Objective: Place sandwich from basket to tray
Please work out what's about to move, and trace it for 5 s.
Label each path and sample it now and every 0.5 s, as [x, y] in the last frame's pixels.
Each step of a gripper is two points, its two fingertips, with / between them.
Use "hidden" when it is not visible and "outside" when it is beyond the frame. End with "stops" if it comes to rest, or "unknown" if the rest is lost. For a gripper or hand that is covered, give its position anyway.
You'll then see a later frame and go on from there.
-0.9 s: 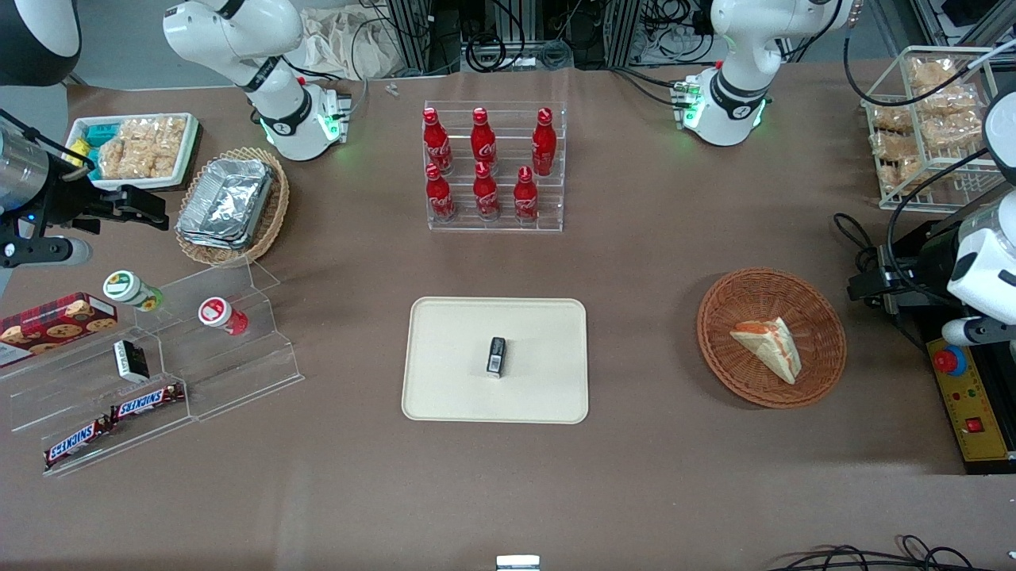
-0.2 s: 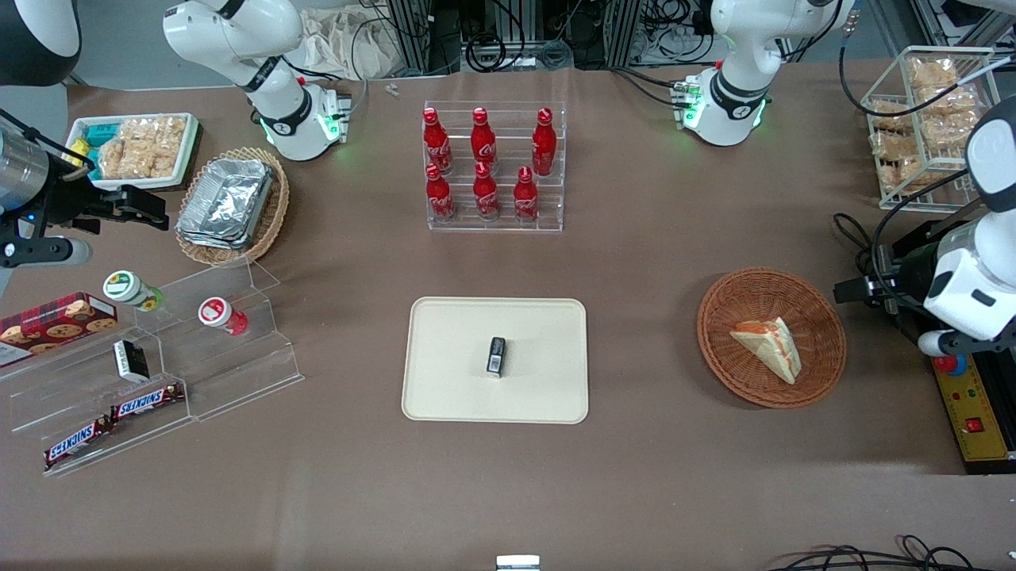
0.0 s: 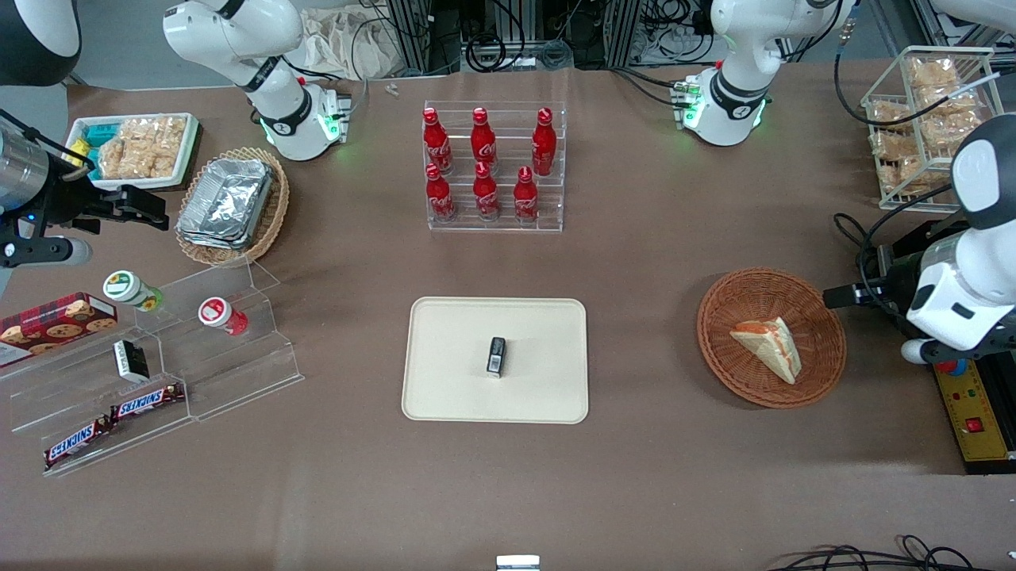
triangular sandwich: [768, 347] [768, 347] [768, 347] [768, 347] [769, 347] [775, 341] [792, 317] [791, 297] [714, 292] [616, 317] [576, 336]
gripper: [828, 308]/[881, 298] [790, 328]/[836, 313] [776, 347]/[812, 323] [766, 355]/[797, 329] [766, 356]/[791, 331] [779, 345]/[788, 336] [810, 321]/[817, 315] [794, 288]/[802, 286] [712, 273]/[721, 272] [615, 297]/[624, 297] [565, 330]/[572, 331]

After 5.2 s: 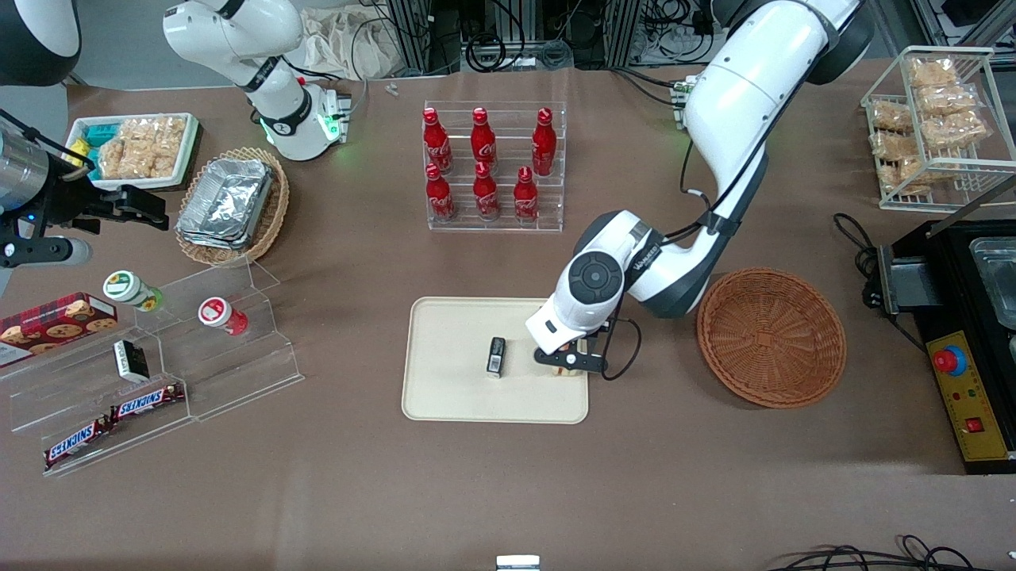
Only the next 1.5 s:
gripper: [565, 333]/[572, 334] [565, 339]/[573, 340] [569, 330]/[608, 332] [644, 307]/[694, 314]

